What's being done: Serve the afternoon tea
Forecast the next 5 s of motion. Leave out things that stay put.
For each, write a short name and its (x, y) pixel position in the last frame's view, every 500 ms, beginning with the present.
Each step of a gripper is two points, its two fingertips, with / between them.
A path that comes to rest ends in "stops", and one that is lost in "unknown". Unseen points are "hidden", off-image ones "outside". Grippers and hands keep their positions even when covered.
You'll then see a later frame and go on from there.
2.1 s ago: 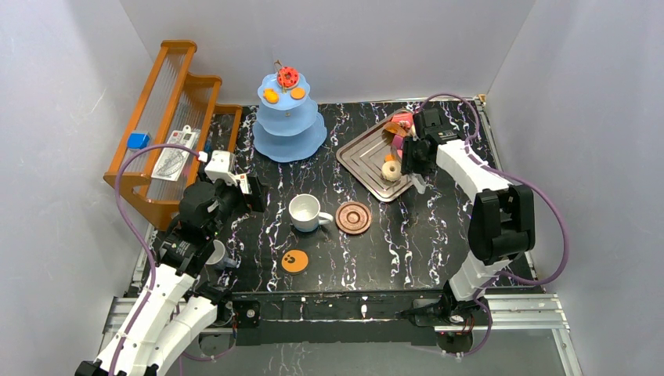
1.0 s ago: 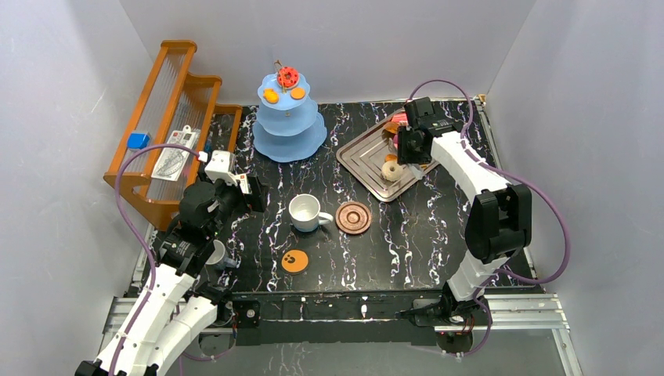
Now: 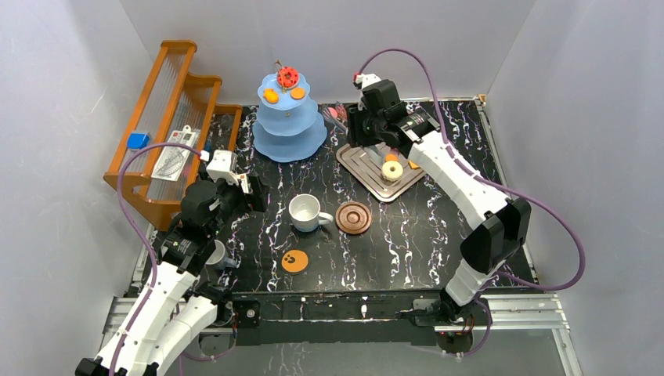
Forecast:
metal tongs: (355, 137) (338, 130) (324, 126) (310, 122) (315, 124) (345, 133) (376, 159) (403, 180) (404, 189) stops
pink macaron: (333, 112) (315, 106) (301, 103) (287, 101) stops
robot's right gripper: (349, 139)/(362, 136) (314, 129)/(327, 125) (304, 127)/(317, 123) (304, 125)/(318, 119) (310, 127)/(323, 122) (337, 138)/(351, 133) (374, 161)/(389, 158) (396, 179)/(412, 178) (399, 190)/(417, 189) stops

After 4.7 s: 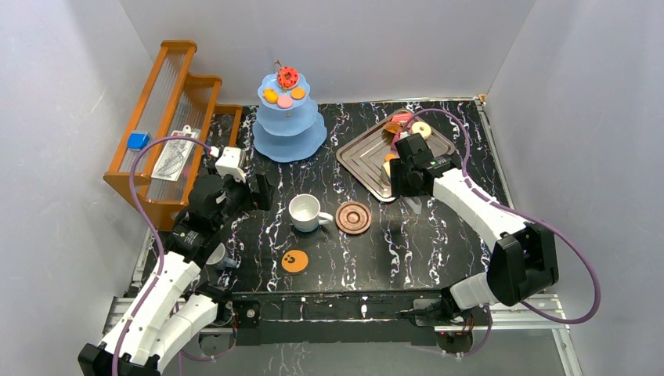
metal tongs: (404, 192) (403, 192) (402, 189) (389, 175) (364, 149) (344, 131) (332, 124) (323, 123) (325, 123) (340, 130) (375, 144)
cream donut: (391, 170) (392, 170) (390, 166) (373, 149) (341, 119) (320, 102) (309, 99) hidden hidden hidden hidden
robot's right gripper: (397, 193)/(415, 192) (396, 193)/(414, 192) (397, 194)/(413, 193) (385, 180)/(401, 178) (357, 148)/(371, 145) (337, 134)/(350, 129) (326, 127)/(338, 122) (315, 127)/(328, 120) (318, 127)/(331, 120) (334, 132)/(349, 125) (386, 144)/(401, 141)

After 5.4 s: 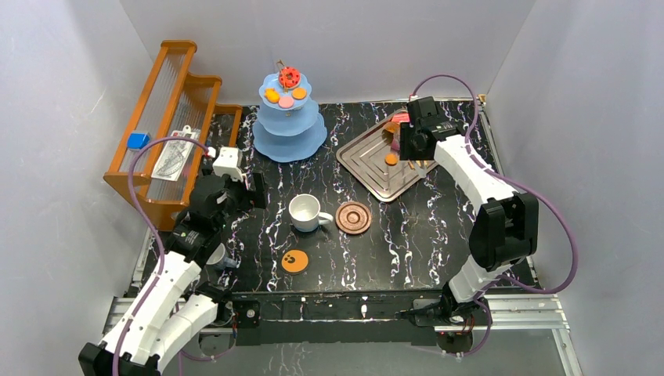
metal tongs: (410, 159) (406, 163) (404, 162) (401, 154) (391, 149) (373, 146) (348, 143) (336, 138) (332, 134) (331, 135) (327, 137)
magenta cake slice: (397, 143) hidden hidden (389, 134) (377, 130) (352, 121) (321, 119) (308, 114) (305, 112) (304, 114) (298, 116)
robot's right gripper: (405, 157)/(421, 157) (400, 167)/(416, 167) (400, 162)/(413, 162) (399, 159)/(412, 159) (390, 151)/(403, 150) (368, 149)/(381, 148) (342, 145)/(353, 144) (330, 143)/(340, 141) (326, 134)/(336, 131) (327, 137)/(337, 135) (320, 143)/(331, 139)

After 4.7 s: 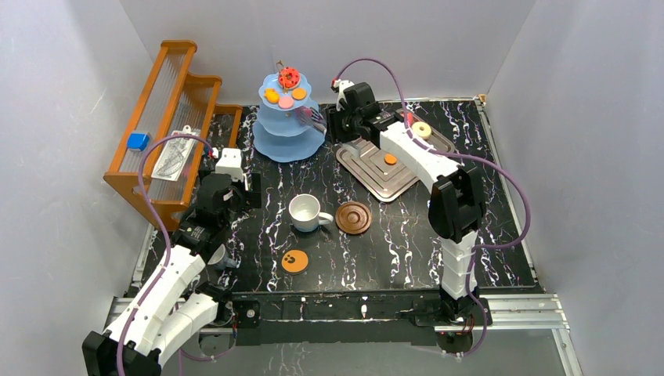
metal tongs: (331, 135) (323, 138) (308, 144) (299, 143) (303, 138) (300, 137) (297, 135) (298, 136) (306, 137) (311, 140) (323, 145)
magenta cake slice: (304, 115) (293, 117) (278, 125) (270, 121) (277, 113) stops
robot's right gripper: (326, 139)/(336, 136) (318, 143)/(328, 139) (306, 149)/(316, 145) (297, 148)/(308, 144) (299, 141)/(309, 137) (294, 138)/(305, 134) (291, 136)/(304, 131) (293, 141)/(306, 135) (300, 141)/(313, 136) (306, 145)/(319, 140) (313, 144)/(326, 140)

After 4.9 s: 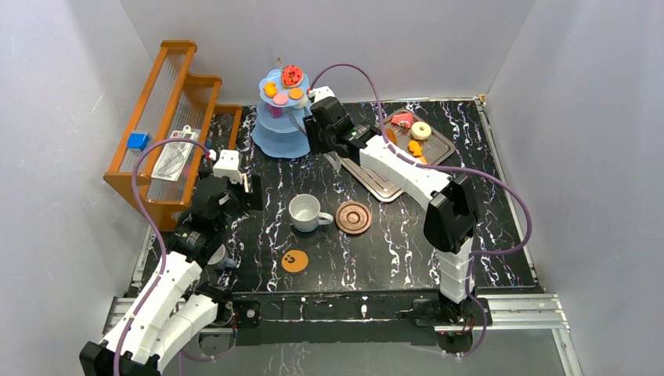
metal tongs: (319, 143) (349, 156) (394, 161) (402, 162) (400, 161) (399, 159) (397, 157) (378, 150) (355, 143) (331, 138) (320, 138)
brown croissant: (387, 139) (387, 139) (387, 139) (387, 139) (385, 138) (383, 137) (380, 135) (355, 123) (324, 111) (299, 115) (290, 119)
robot's right gripper: (312, 144)/(326, 140) (339, 157)/(354, 153) (389, 157)/(405, 156) (396, 161)/(412, 160) (395, 165)/(411, 162) (396, 165)/(409, 162) (394, 161)/(406, 158) (380, 154)/(392, 150) (352, 146)/(363, 140) (332, 146)/(342, 139) (322, 146)/(331, 138)

